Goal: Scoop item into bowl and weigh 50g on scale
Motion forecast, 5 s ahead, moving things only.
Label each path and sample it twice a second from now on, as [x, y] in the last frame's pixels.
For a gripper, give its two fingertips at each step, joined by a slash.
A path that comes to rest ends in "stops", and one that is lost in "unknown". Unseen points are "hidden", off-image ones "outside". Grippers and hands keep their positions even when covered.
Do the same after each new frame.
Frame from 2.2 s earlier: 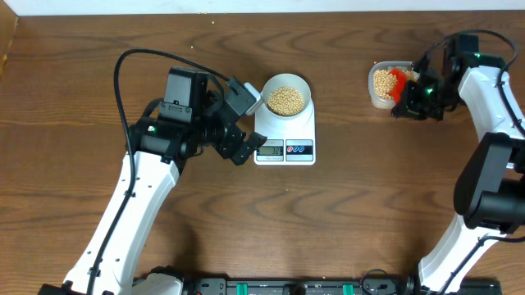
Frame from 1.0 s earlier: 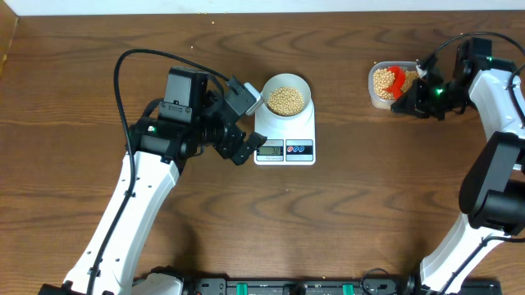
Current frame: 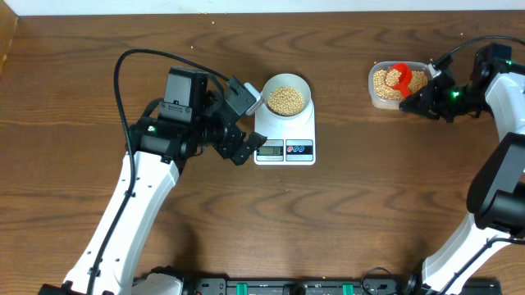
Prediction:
red measuring scoop: [400, 80] [398, 79] [399, 70] [392, 64] [377, 59] [346, 59] [319, 60] [300, 66] [294, 73] [293, 80] [290, 83]
robot's right gripper: [402, 106]/[402, 106] [400, 104]/[400, 104] [402, 98]/[402, 98] [399, 92]/[399, 92] [378, 89]/[378, 89] [351, 90]/[351, 90] [326, 91]/[326, 91] [313, 98]/[313, 98] [306, 105]/[306, 105] stops

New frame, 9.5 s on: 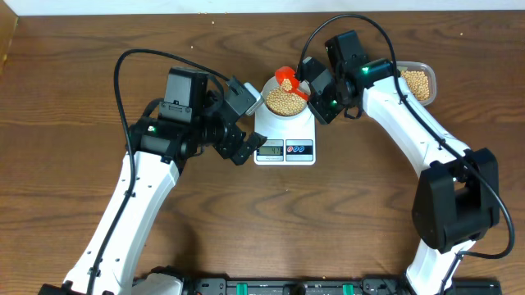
robot's right gripper: [312, 107]/[312, 107] [312, 107]/[312, 107] [312, 107]/[312, 107] [316, 105]/[316, 105] [311, 110]/[311, 110] [308, 113]/[308, 113] [308, 113]/[308, 113] [309, 114]/[309, 114] [309, 114]/[309, 114] [315, 114]/[315, 114] [316, 117]/[316, 117]

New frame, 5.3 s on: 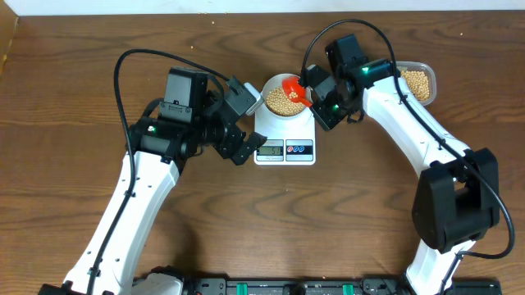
red measuring scoop: [297, 93] [289, 97] [293, 93] [294, 92] [294, 94] [290, 98] [287, 101] [285, 101] [288, 97] [291, 94] [294, 93]
robot's right gripper: [317, 116]/[317, 116] [311, 119]/[311, 119] [313, 115]/[313, 115] [313, 116]/[313, 116] [313, 118]/[313, 118] [308, 121]/[308, 121] [306, 125]/[306, 125] [301, 127]/[301, 127] [307, 122]/[307, 122] [311, 118]/[311, 118] [313, 117]/[313, 117]

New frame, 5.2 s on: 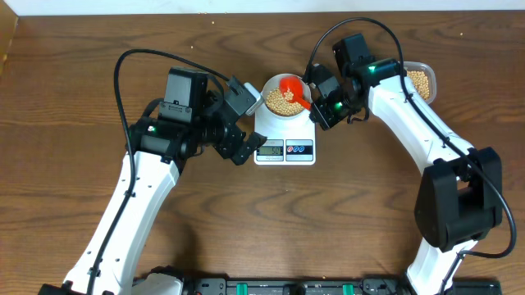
red measuring scoop: [294, 93] [290, 95] [320, 81] [351, 67] [392, 62] [415, 69] [420, 66] [417, 69] hidden hidden hidden
robot's right gripper: [313, 117]/[313, 117] [309, 121]/[309, 121] [311, 108]/[311, 108] [349, 97]/[349, 97] [403, 96]/[403, 96] [424, 104]/[424, 104] [427, 95]/[427, 95] [421, 100]/[421, 100] [421, 101]/[421, 101] [419, 101]/[419, 101] [411, 107]/[411, 107]

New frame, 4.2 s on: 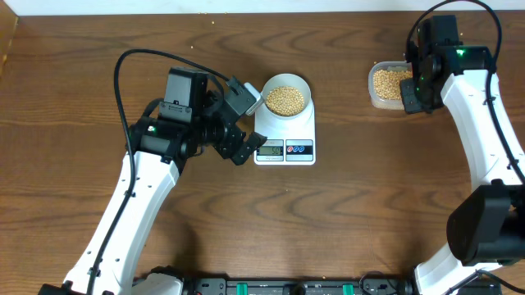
robot's right gripper: [422, 101]/[422, 101] [413, 101]/[413, 101] [400, 110]/[400, 110] [390, 109]/[390, 109] [385, 108]/[395, 111] [376, 109]/[406, 117] [374, 109]/[413, 118] [395, 92]/[440, 100] [398, 92]/[444, 99] stops

